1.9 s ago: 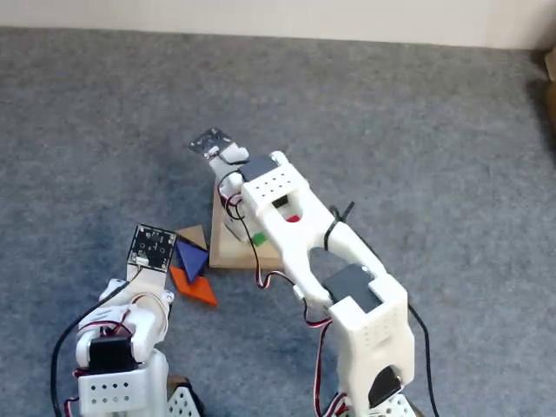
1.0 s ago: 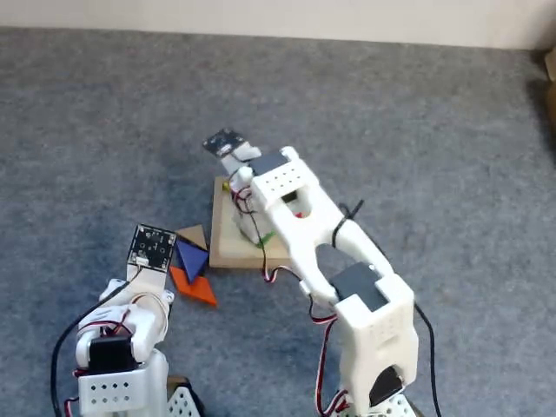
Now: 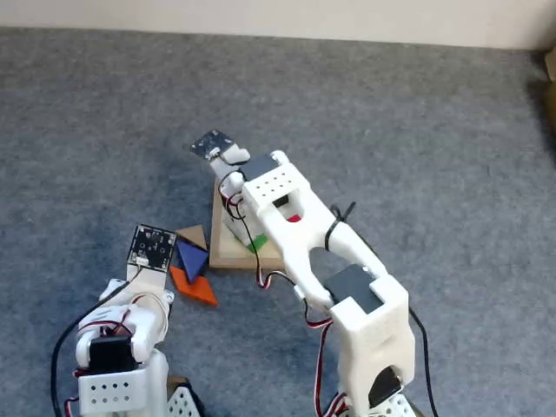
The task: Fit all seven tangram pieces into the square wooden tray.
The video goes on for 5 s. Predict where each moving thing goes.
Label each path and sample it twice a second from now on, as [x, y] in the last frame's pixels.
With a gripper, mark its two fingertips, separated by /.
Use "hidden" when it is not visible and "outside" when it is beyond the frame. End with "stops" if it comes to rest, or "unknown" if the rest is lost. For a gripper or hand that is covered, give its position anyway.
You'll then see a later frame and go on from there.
small blue triangle: hidden hidden hidden hidden [321, 231] [321, 231] [321, 231] [321, 230] [325, 234] [324, 246] [325, 247]
right gripper: [248, 243]/[265, 225] [248, 251]/[264, 234] [260, 244]/[279, 230] [281, 226]/[304, 217] [302, 209]/[329, 204] [323, 207]/[350, 209] [316, 223]/[344, 226] [313, 221]/[342, 224] [314, 226]/[343, 229] [307, 239]/[337, 236] [309, 241]/[338, 236]

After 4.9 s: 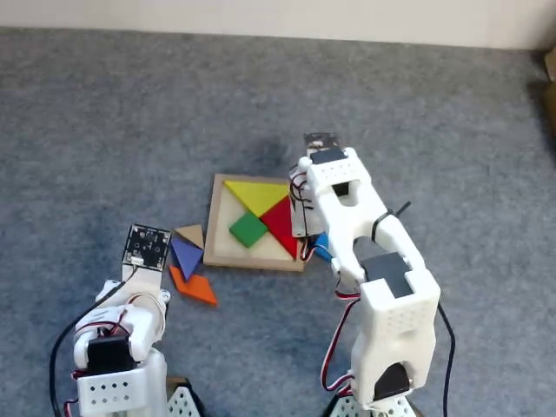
small blue triangle: [325, 246] [327, 249] [345, 250] [348, 251] [350, 251] [346, 250] [315, 242] [284, 235] hidden hidden hidden
right gripper: [308, 240]/[338, 236] [310, 246]/[339, 236] [334, 238]/[361, 235] [337, 241]/[361, 239] [340, 244]/[361, 242] [337, 245]/[355, 243] [303, 239]/[321, 236] [270, 233]/[288, 228] [264, 230]/[280, 222] [256, 229]/[263, 214] [248, 227]/[248, 209]

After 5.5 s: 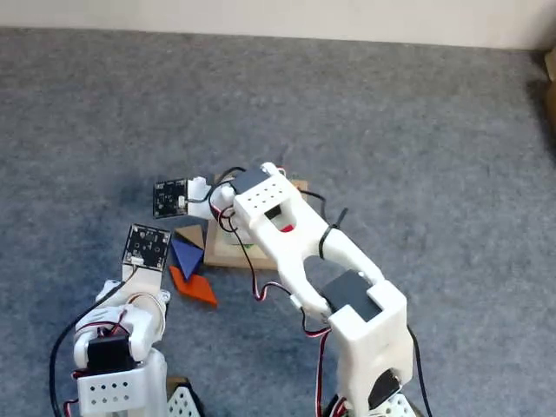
left gripper: [146, 280]/[135, 278] [145, 279]/[134, 277] [144, 262]/[121, 255] [154, 250]/[127, 241] [167, 239]/[138, 230] [178, 233]/[148, 228] [188, 231]/[157, 233] [198, 228]/[167, 237] [198, 229]/[168, 238] [197, 231]/[171, 239] [193, 233]/[174, 240]
right gripper: [241, 227]/[240, 208] [257, 210]/[263, 188] [315, 223]/[333, 211] [336, 221]/[354, 214] [345, 213]/[360, 210] stops

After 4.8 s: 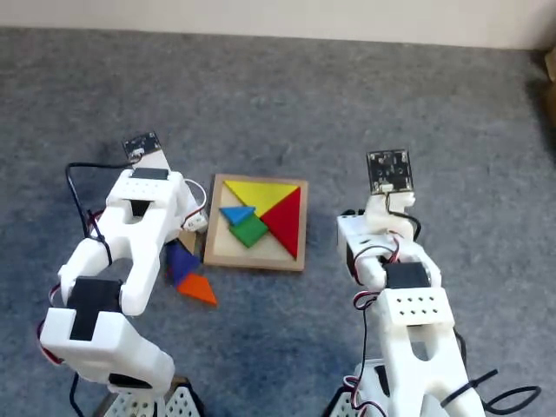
small tan triangle: [187, 239] [183, 238] [207, 228] [256, 232] [273, 222] [284, 215] [284, 215] [280, 226] [276, 234] [273, 240] [270, 248]
left gripper: [195, 234]/[173, 241] [190, 233]/[175, 238] [213, 222]/[196, 226] [262, 226]/[247, 228] [274, 215]/[259, 226] [273, 209]/[250, 227] [276, 201]/[254, 214] [285, 213]/[267, 220] [284, 221]/[270, 226] [280, 226]/[267, 230] [276, 233]/[263, 237]
right gripper: [348, 212]/[361, 211] [348, 212]/[361, 211] [353, 211]/[365, 210] [384, 211]/[396, 213] [390, 211]/[402, 214] stops

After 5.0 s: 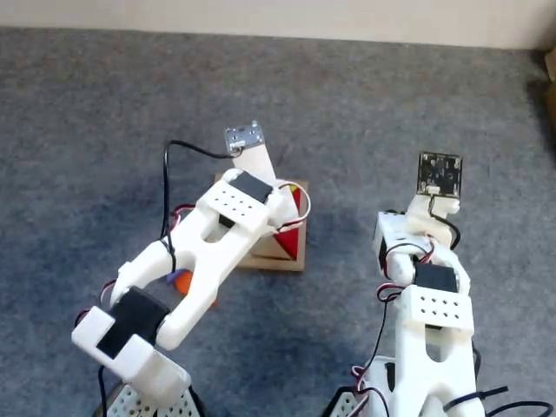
green square piece: hidden [248, 229] [250, 231] [265, 237] stops
small tan triangle: [270, 248] [270, 248] [271, 249] [283, 250] stops
left gripper: [276, 233]/[263, 237] [246, 213]/[234, 217] [245, 225]/[233, 228] [258, 234]/[246, 235] [252, 220]/[240, 221] [228, 202]/[215, 202] [233, 207]/[222, 198] [238, 220]/[231, 205] [241, 232]/[234, 205] [241, 221]/[235, 202] [242, 207]/[235, 195]

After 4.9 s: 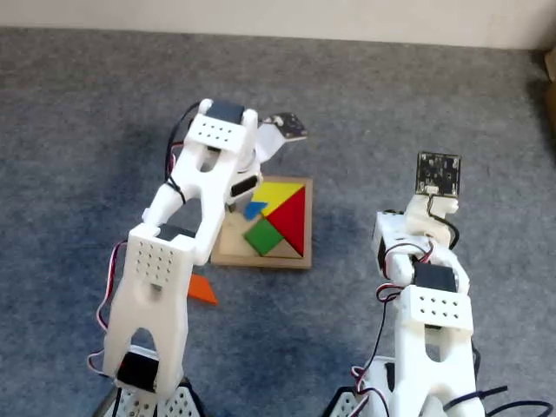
small blue triangle: [252, 208] [248, 211] [248, 212] [244, 208] [239, 204] hidden hidden hidden hidden hidden [241, 243]
left gripper: [242, 210]/[236, 199] [239, 193]/[231, 181] [244, 222]/[238, 202] [246, 218]/[238, 201] [248, 214]/[239, 199] [245, 195]/[235, 183] [242, 176]/[230, 167] [242, 228]/[228, 218] [242, 252]/[228, 242] [238, 268]/[225, 256] [237, 251]/[224, 240]
right gripper: [389, 211]/[401, 214] [389, 211]/[401, 214] [394, 199]/[406, 201] stops

